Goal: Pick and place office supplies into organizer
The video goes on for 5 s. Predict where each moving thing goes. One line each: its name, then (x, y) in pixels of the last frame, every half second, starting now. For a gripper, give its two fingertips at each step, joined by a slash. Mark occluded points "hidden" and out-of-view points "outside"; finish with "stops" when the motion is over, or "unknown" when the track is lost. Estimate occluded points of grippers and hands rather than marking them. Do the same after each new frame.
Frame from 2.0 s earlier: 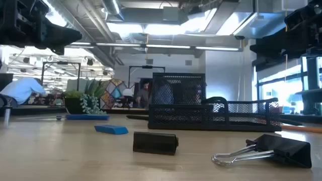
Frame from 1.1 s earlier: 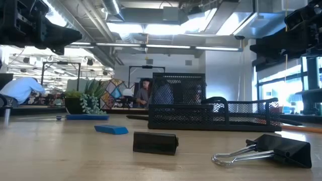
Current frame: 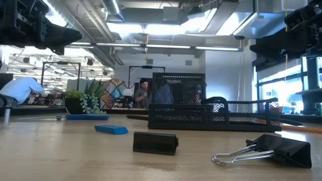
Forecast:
robot's right gripper: (261, 40)/(249, 48) (261, 40)/(249, 48) (261, 41)/(249, 48) (261, 41)/(249, 48) (261, 41)/(249, 48) (261, 41)/(249, 48) (261, 38)/(250, 49) (261, 36)/(250, 51) (253, 47)/(247, 60) (245, 60)/(247, 69) (244, 74)/(249, 81)

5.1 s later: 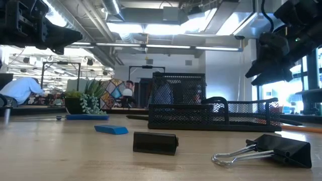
robot's right gripper: (245, 77)/(250, 84) (253, 91)/(261, 94) (256, 108)/(265, 108) (253, 117)/(262, 115) (253, 121)/(261, 119) (255, 121)/(259, 120) (255, 121)/(259, 120) (255, 121)/(260, 119) (253, 121)/(258, 119) (252, 120)/(257, 119) (247, 116)/(252, 115)

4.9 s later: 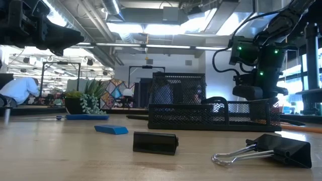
black pen: (280, 120) (283, 120) (285, 120) (287, 120) (288, 121) (279, 114) (233, 79) (186, 36) (180, 48) (173, 60) (173, 71)
robot's right gripper: (250, 119)/(255, 118) (252, 115)/(257, 114) (256, 116)/(261, 114) (263, 123)/(269, 121) (265, 123)/(267, 122) (257, 115)/(258, 114) (206, 73)/(207, 74) (171, 14)/(171, 15) (177, 19)/(177, 21) (160, 37)/(160, 38) (161, 55)/(161, 57)

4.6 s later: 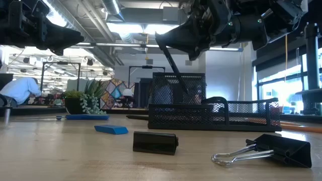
black pen: (172, 63) (173, 75) (175, 86) (176, 95) stops
robot's right gripper: (158, 39)/(158, 41) (164, 63)/(164, 65) (165, 68)/(165, 69) (165, 66)/(165, 69) (190, 33)/(190, 40) (228, 70)/(234, 72) (239, 93)/(245, 94) (240, 110)/(247, 110) (240, 119)/(246, 118) (241, 122)/(248, 121) (241, 123)/(248, 122)

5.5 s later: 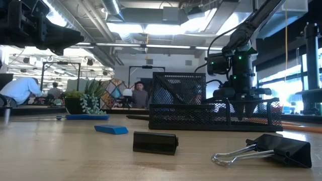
orange pencil: (265, 121) (265, 121) (265, 121) (268, 121) (269, 121) (270, 121) (261, 117) (216, 85) (186, 54) (174, 64) (174, 93)
robot's right gripper: (242, 123)/(249, 121) (243, 123)/(250, 122) (244, 123)/(248, 122) (244, 123)/(247, 122) (245, 123)/(246, 122) (243, 122)/(244, 121) (227, 111)/(228, 111) (189, 72)/(189, 72) (156, 21)/(157, 22) (150, 0)/(150, 0) (175, 29)/(175, 29)

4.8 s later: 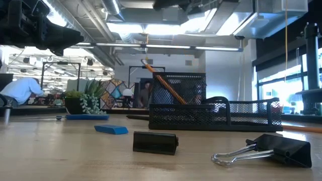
orange pencil: (301, 129) (301, 129) (301, 129) (301, 129) (301, 129) (301, 129) (301, 128) (300, 128) (298, 127) (291, 126) (274, 124)
robot's right gripper: (156, 9)/(156, 9) (209, 58)/(209, 58) (242, 77)/(242, 77) (254, 87)/(256, 89) (276, 97)/(278, 98) (286, 118)/(289, 117) (296, 134)/(297, 131) (298, 135)/(299, 134) (294, 133)/(295, 132) (283, 132)/(283, 132) (266, 129)/(266, 129)

